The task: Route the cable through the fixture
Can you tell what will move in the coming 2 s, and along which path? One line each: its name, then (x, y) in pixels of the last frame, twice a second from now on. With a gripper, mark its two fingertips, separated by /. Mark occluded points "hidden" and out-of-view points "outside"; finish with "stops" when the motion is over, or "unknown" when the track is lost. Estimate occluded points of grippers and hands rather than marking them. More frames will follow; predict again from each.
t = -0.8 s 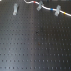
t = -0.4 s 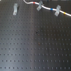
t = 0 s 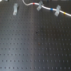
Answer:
white cable with colored bands: (35, 4) (35, 4) (34, 4) (34, 4) (34, 5)
robot gripper: outside outside outside (13, 1)/(13, 0) (12, 3)/(13, 2)

